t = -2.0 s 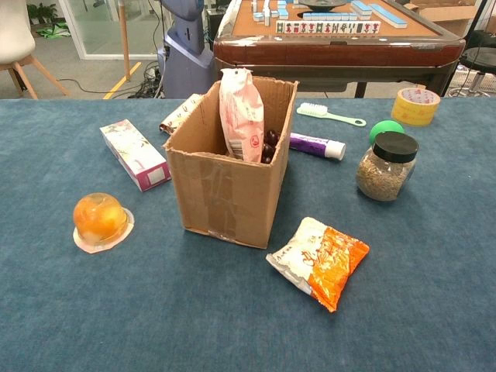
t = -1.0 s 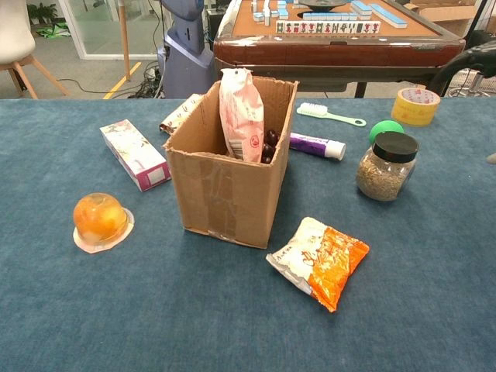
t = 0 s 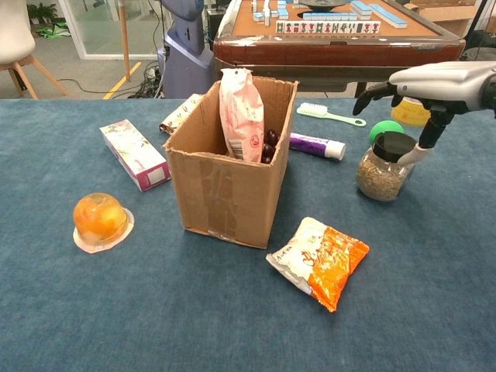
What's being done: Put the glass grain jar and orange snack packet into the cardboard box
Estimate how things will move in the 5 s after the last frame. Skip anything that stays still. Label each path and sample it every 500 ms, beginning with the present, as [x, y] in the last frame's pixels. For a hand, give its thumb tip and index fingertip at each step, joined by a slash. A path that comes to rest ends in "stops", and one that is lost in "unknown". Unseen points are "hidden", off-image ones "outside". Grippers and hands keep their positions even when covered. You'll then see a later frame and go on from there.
glass grain jar with black lid: [387, 166] [387, 166] [387, 166] [387, 166] [389, 159] [390, 122] [360, 54] [281, 56] [241, 113] [240, 178] [236, 178]
five-fingered robot hand: [399, 162]/[355, 113] [411, 175]/[362, 132] [421, 180]/[368, 141] [414, 183]/[364, 145] [409, 175]/[364, 138] [409, 141]/[369, 99] [377, 82]/[340, 28] [299, 85]/[260, 25] [258, 126]/[219, 57] [276, 128]/[214, 39] [329, 160]/[242, 69]

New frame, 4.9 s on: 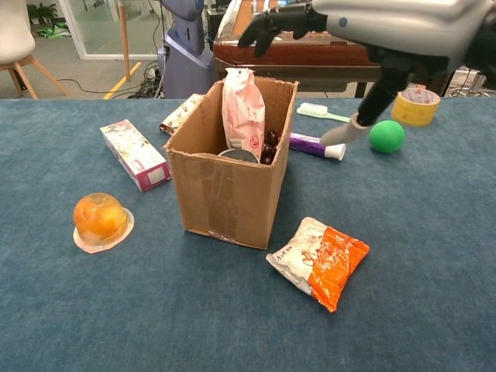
orange and white snack packet: [319, 262] [319, 262] [319, 262] [319, 262] [319, 262] [318, 263] [322, 265] [330, 268] [339, 261] [331, 217] [287, 130]
five-fingered robot hand: [322, 142]/[240, 45] [358, 234]/[251, 164] [378, 279]/[269, 234] [371, 295]/[270, 267] [359, 294]/[267, 268] [349, 296]/[264, 270] [346, 296]/[266, 274] [350, 298]/[277, 278] [356, 290]/[296, 270] [345, 245]/[283, 216] [293, 151]/[238, 106]

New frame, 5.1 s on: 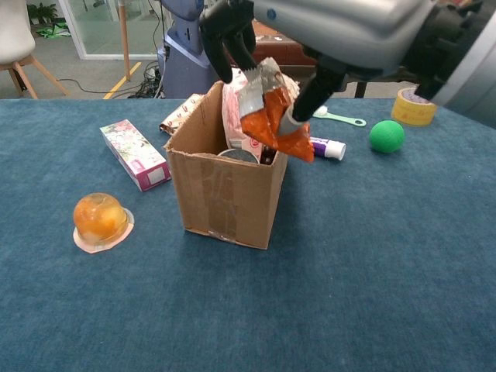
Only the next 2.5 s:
orange and white snack packet: [276, 110] [240, 77] [210, 133] [206, 140] stops
five-fingered robot hand: [281, 130]/[228, 81] [235, 88]/[203, 38] [222, 97]/[182, 8] [325, 86]/[270, 1] outside outside

